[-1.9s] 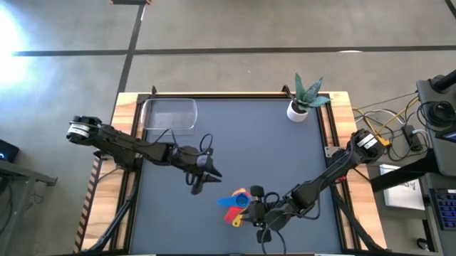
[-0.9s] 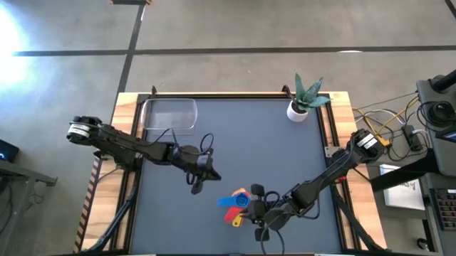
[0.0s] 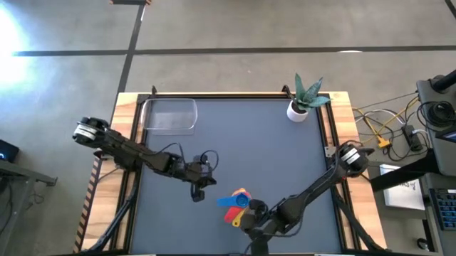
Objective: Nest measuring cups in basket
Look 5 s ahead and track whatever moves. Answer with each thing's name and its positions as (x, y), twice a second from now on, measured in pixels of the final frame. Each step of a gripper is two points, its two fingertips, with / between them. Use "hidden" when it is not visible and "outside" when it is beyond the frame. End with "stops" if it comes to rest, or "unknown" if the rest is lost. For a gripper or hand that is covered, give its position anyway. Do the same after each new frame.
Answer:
blue measuring cup: (234, 201) (234, 201) (234, 199) (235, 196) stops
red measuring cup: (237, 206) (237, 206) (236, 205) (235, 201) (234, 201) (234, 200) (234, 198) stops
yellow measuring cup: (240, 208) (240, 208) (239, 206) (236, 203) (236, 203) (236, 202) (235, 201) (234, 199) stops
orange measuring cup: (242, 204) (242, 204) (241, 203) (238, 202) (238, 201) (238, 201) (237, 200) stops
robot's left gripper: (217, 182)/(217, 182) (220, 187)/(220, 187) (218, 194)/(218, 194) (218, 199)/(218, 199) (217, 200)/(217, 200) (217, 201)/(217, 201) (217, 201)/(217, 201) (218, 182)/(218, 182) (228, 173)/(228, 173) (229, 174)/(229, 174) (224, 185)/(224, 185)
robot's right gripper: (245, 232)/(245, 232) (244, 229)/(244, 229) (238, 222)/(238, 222) (235, 215)/(235, 215) (233, 214)/(233, 214) (233, 214)/(233, 214) (232, 212)/(232, 212) (232, 211)/(232, 211) (228, 213)/(228, 213) (227, 212)/(227, 212) (227, 207)/(227, 207)

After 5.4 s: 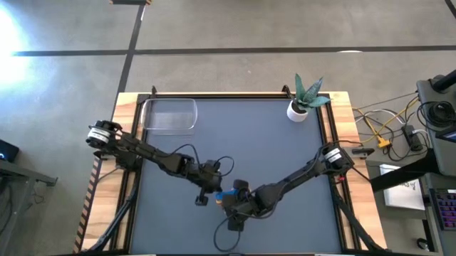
blue measuring cup: (232, 195) (232, 195) (232, 195) (232, 195) (232, 195) (232, 195) (232, 194) (232, 194) (231, 185) (205, 148) (179, 113)
red measuring cup: (233, 196) (233, 196) (234, 196) (234, 195) (234, 195) (234, 195) (234, 194) (234, 194) (232, 185) (207, 148) (181, 113)
yellow measuring cup: (234, 196) (234, 196) (234, 196) (234, 196) (234, 196) (234, 196) (234, 195) (234, 194) (233, 186) (209, 148) (183, 113)
orange measuring cup: (234, 197) (235, 196) (235, 196) (235, 196) (235, 196) (235, 196) (235, 195) (235, 194) (235, 186) (211, 148) (185, 113)
robot's left gripper: (222, 192)/(222, 192) (219, 186)/(219, 186) (220, 187)/(218, 193) (223, 183)/(221, 199) (226, 187)/(226, 203) (226, 189)/(227, 204) (225, 190)/(226, 202) (225, 193)/(225, 198) (225, 185)/(224, 190) (204, 150)/(204, 155) (171, 110)/(172, 115)
robot's right gripper: (226, 204)/(226, 204) (227, 207)/(227, 207) (239, 196)/(239, 196) (246, 191)/(246, 190) (250, 194)/(250, 194) stops

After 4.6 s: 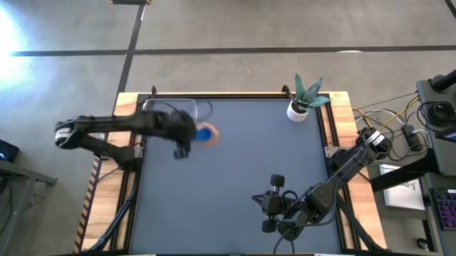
blue measuring cup: (196, 135) (173, 105) (173, 106) (174, 112) stops
red measuring cup: (198, 135) (175, 105) (175, 106) (176, 113) stops
yellow measuring cup: (200, 135) (177, 105) (176, 108) (177, 114) stops
orange measuring cup: (202, 135) (179, 105) (178, 108) (179, 115) stops
robot's left gripper: (192, 136)/(193, 141) (168, 107)/(169, 112) (166, 108)/(167, 112) (168, 117)/(169, 121) (169, 116)/(171, 122) (161, 108)/(166, 117) (176, 102)/(177, 104) (170, 137)/(170, 137) (160, 144)/(160, 144) (169, 151)/(169, 151) (175, 159)/(175, 159)
robot's right gripper: (252, 197)/(252, 197) (252, 197)/(252, 197) (253, 198)/(253, 198) (253, 200)/(253, 199) (253, 200)/(253, 200) (253, 200)/(253, 200) (252, 190)/(252, 190) (269, 169)/(269, 169) (292, 151)/(292, 151) (306, 142)/(306, 142) (299, 154)/(299, 154)

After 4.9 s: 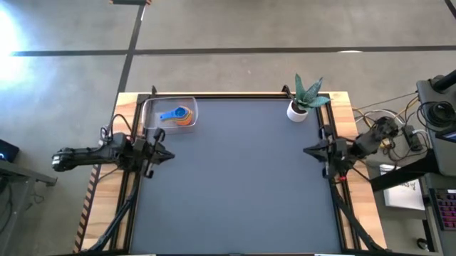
robot's left gripper: (175, 157)/(175, 157) (176, 166)/(176, 166) stops
robot's right gripper: (301, 152)/(301, 152) (297, 169)/(297, 169) (297, 177)/(297, 177) stops

